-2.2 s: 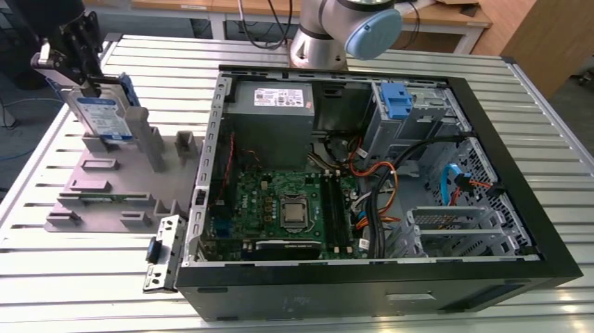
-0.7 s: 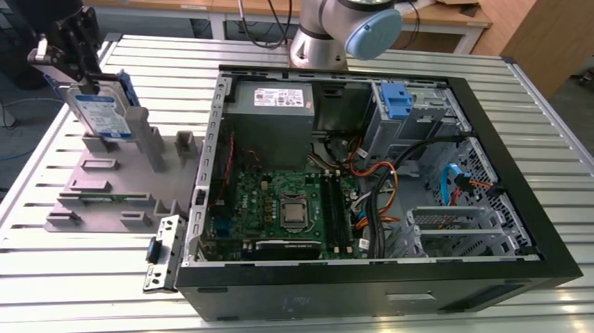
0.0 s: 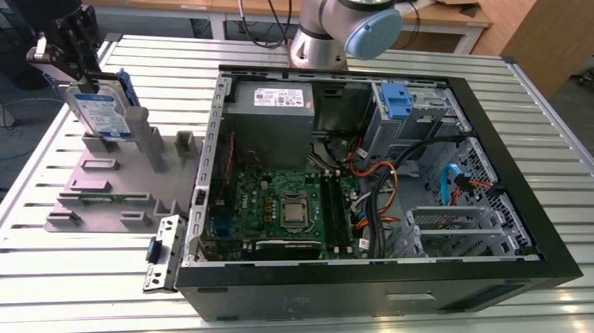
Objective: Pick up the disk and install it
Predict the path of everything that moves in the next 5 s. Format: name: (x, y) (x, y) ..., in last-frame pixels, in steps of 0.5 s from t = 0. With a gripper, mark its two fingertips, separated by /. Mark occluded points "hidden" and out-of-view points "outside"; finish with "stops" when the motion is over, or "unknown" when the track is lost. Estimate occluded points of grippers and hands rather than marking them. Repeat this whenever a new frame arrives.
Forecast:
gripper: (92, 82)/(86, 93) (92, 81)/(85, 92) (91, 80)/(85, 90) (91, 80)/(84, 90) (90, 79)/(84, 90) (89, 77)/(83, 87) (88, 75)/(82, 86) (88, 75)/(82, 85) (88, 74)/(81, 85) (87, 72)/(80, 83) (85, 69)/(79, 80)

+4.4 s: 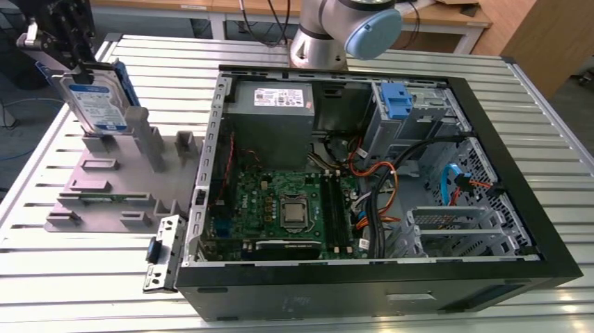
hard disk in blue caddy: (96, 99) (94, 97) (93, 94) (92, 93) (92, 92) (91, 91) stops
gripper: (87, 73)/(81, 84) (86, 70)/(79, 81) (84, 67)/(77, 78) (84, 67)/(77, 78) (84, 67)/(77, 78) (82, 64)/(75, 75) (81, 62)/(75, 73) stops

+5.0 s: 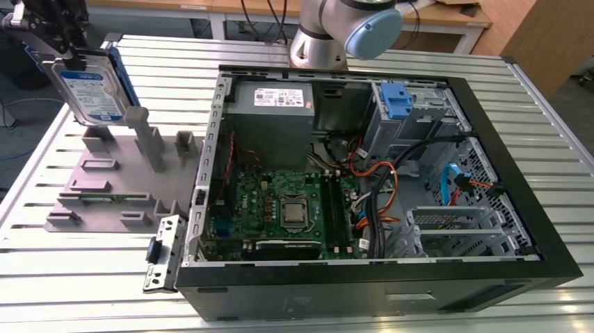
hard disk in blue caddy: (89, 88) (89, 87) (88, 86) (87, 84) (86, 83) (85, 80) (84, 78) (83, 76) (82, 73) stops
gripper: (80, 59)/(73, 70) (78, 56)/(71, 67) (77, 55)/(70, 66) (77, 54)/(70, 65) (76, 53)/(69, 64) (75, 51)/(68, 61) (74, 48)/(66, 59) (72, 45)/(65, 56) (70, 41)/(62, 52) stops

